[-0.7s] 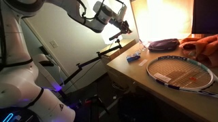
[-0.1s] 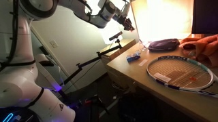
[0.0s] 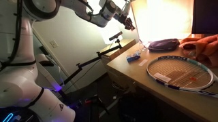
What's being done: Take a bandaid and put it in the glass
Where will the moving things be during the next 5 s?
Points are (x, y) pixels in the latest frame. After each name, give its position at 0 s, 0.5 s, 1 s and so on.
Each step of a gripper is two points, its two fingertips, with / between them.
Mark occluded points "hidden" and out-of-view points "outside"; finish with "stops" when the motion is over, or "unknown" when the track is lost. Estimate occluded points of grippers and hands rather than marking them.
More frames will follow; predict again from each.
gripper: (134, 29)/(134, 29) (137, 26)/(137, 27) (138, 27)/(138, 27) (138, 30)/(139, 30) (139, 33)/(139, 34) (139, 33)/(139, 34) (139, 35)/(139, 36) (139, 38)/(139, 39) (140, 39)/(140, 39) stops

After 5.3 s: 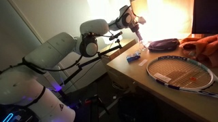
gripper: (141, 40)/(141, 40) (143, 39)/(143, 39) (143, 38)/(143, 38) (142, 37)/(142, 37) (141, 39)/(141, 39) (141, 40)/(141, 40) (142, 40)/(143, 40) (142, 39)/(143, 41) (141, 38)/(143, 41) (140, 36)/(143, 40) (140, 32)/(143, 37)

